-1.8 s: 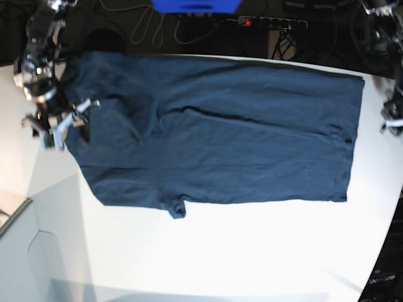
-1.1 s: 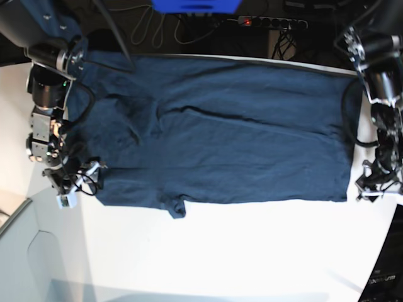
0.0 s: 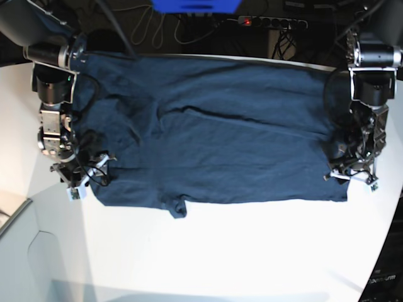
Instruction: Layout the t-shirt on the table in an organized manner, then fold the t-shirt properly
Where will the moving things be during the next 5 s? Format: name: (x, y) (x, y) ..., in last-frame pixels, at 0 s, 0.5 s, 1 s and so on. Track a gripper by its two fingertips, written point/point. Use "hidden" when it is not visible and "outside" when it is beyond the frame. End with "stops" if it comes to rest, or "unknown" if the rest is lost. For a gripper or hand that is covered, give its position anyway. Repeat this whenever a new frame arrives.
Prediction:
dark blue t-shirt: (210, 131) (210, 131) (210, 131) (210, 121) (210, 113) (209, 107) stops
robot's left gripper: (353, 169)/(339, 177) (353, 167)/(342, 174) (346, 176)/(345, 177) (352, 167)/(351, 167) (355, 150)/(355, 151) (361, 135)/(357, 139) (381, 136)/(369, 148) (364, 160)/(349, 169) (351, 161)/(336, 170) (344, 166)/(344, 166) (345, 166)/(344, 166)
robot's right gripper: (109, 177)/(91, 179) (111, 177)/(93, 180) (108, 179)/(106, 179) (92, 175)/(90, 176) (88, 140)/(86, 140) (94, 119)/(89, 120) (96, 124)/(75, 128) (94, 134)/(74, 137) (94, 137)/(74, 141) (99, 159)/(79, 163) (111, 143)/(93, 148)

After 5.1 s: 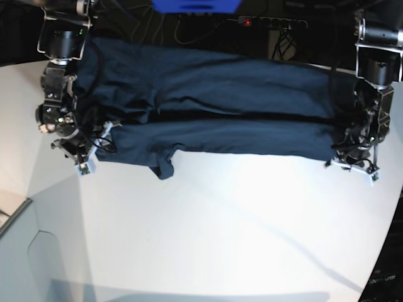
dark blue t-shirt: (209, 105) (208, 109) (207, 124) (210, 119) (209, 111) (206, 103) (205, 100) stops
robot's left gripper: (345, 166)/(344, 166) (345, 167)/(345, 168) (348, 200)/(348, 200) (358, 201)/(357, 201) (368, 175)/(368, 176) (372, 141)/(372, 142) (360, 135)/(360, 135) (362, 138)/(361, 138) (361, 141)/(360, 141) (363, 128)/(354, 134) (362, 123)/(353, 129)
robot's right gripper: (112, 145)/(94, 150) (103, 160)/(102, 160) (99, 197)/(98, 197) (102, 179)/(100, 180) (101, 146)/(100, 147) (94, 128)/(93, 129) (104, 106)/(103, 106) (107, 102)/(106, 102) (90, 116)/(68, 120) (109, 152)/(88, 158) (117, 142)/(108, 145)

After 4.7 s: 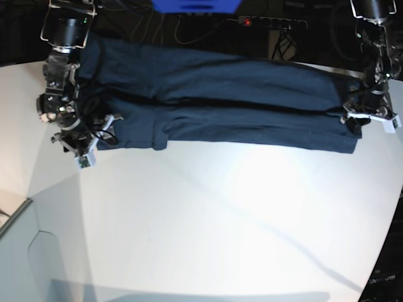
dark blue t-shirt: (208, 99) (206, 99) (205, 98) (204, 98) (204, 99) (203, 100) (202, 106) (206, 117) (192, 120) (179, 120) (175, 119)
robot's left gripper: (362, 123)/(353, 130) (362, 122)/(353, 129) (363, 122)/(354, 129) (363, 123)/(354, 129) (363, 119)/(351, 128) (357, 114)/(346, 123) (348, 123)/(346, 124) (362, 142)/(361, 144) (348, 157)/(346, 159) (232, 155)/(230, 154) (188, 141)/(185, 140)
robot's right gripper: (114, 143)/(94, 148) (108, 148)/(107, 148) (103, 119)/(102, 120) (108, 95)/(107, 95) (104, 102)/(103, 103) (105, 104)/(104, 104) (110, 114)/(109, 114) (112, 124)/(111, 124) (113, 124)/(112, 124) (117, 124)/(116, 124) (117, 124)/(116, 124)

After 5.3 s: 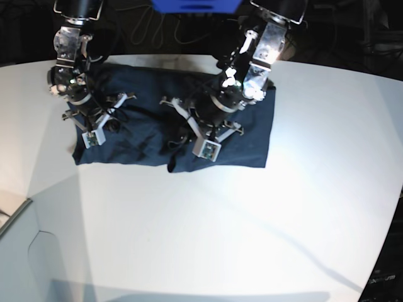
dark blue t-shirt: (173, 118) (173, 118) (173, 118) (173, 117) (173, 117) (175, 118) (176, 120) (177, 120) (179, 118) (192, 125) (210, 125)
robot's left gripper: (182, 138)/(180, 137) (182, 129)/(179, 128) (172, 134)/(154, 123) (198, 121)/(181, 111) (158, 102)/(143, 90) (231, 129)/(214, 119) (303, 136)/(286, 137) (313, 127)/(297, 129) (310, 129)/(294, 131) (306, 134)/(291, 138) (295, 137)/(280, 139)
robot's right gripper: (117, 124)/(116, 124) (117, 124)/(116, 124) (120, 124)/(113, 126) (117, 133)/(97, 139) (99, 128)/(79, 132) (96, 121)/(78, 122) (102, 125)/(85, 125) (103, 126)/(101, 126) (102, 144)/(100, 144) (169, 150)/(167, 151) (244, 133)/(242, 135)

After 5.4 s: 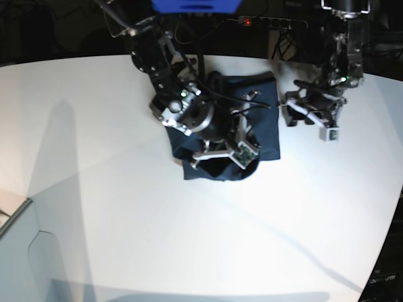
robot's left gripper: (305, 123)/(289, 124) (329, 110)/(314, 112) (329, 109)/(313, 110) (329, 109)/(314, 111) (355, 112)/(340, 116) (362, 115)/(347, 120) (364, 120)/(348, 123) (333, 139)/(311, 145) (297, 146)/(275, 150) (308, 158)/(285, 161) (287, 106)/(264, 109)
robot's right gripper: (254, 147)/(252, 149) (263, 141)/(262, 143) (287, 132)/(277, 147) (227, 161)/(208, 174) (249, 91)/(233, 106) (273, 93)/(259, 110) (272, 75)/(260, 91) (254, 108)/(238, 125) (214, 121)/(196, 134) (208, 122)/(191, 136) (208, 129)/(191, 143)

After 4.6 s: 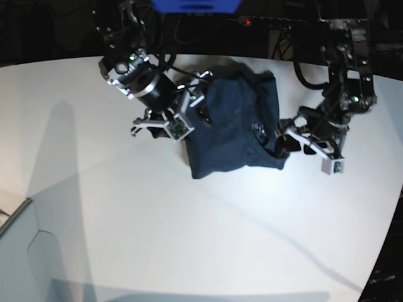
dark blue t-shirt: (231, 123) (232, 123) (231, 123) (232, 122) (236, 121) (236, 121) (236, 121) (235, 121) (234, 124) (224, 130) (213, 135)
robot's left gripper: (304, 149)/(279, 151) (285, 103)/(262, 106) (265, 102)/(254, 103) (275, 101)/(274, 101) (285, 98)/(281, 98) (305, 107)/(288, 110) (287, 122)/(270, 126) (291, 118)/(264, 125) (275, 121)/(261, 126) (263, 139)/(259, 140) (210, 163)/(207, 160)
robot's right gripper: (208, 125)/(190, 138) (208, 129)/(190, 143) (208, 129)/(190, 142) (208, 129)/(190, 143) (208, 130)/(190, 143) (204, 127)/(187, 141) (204, 127)/(187, 140) (204, 128)/(186, 142) (201, 128)/(184, 142) (177, 139)/(159, 150) (137, 148)/(117, 155)

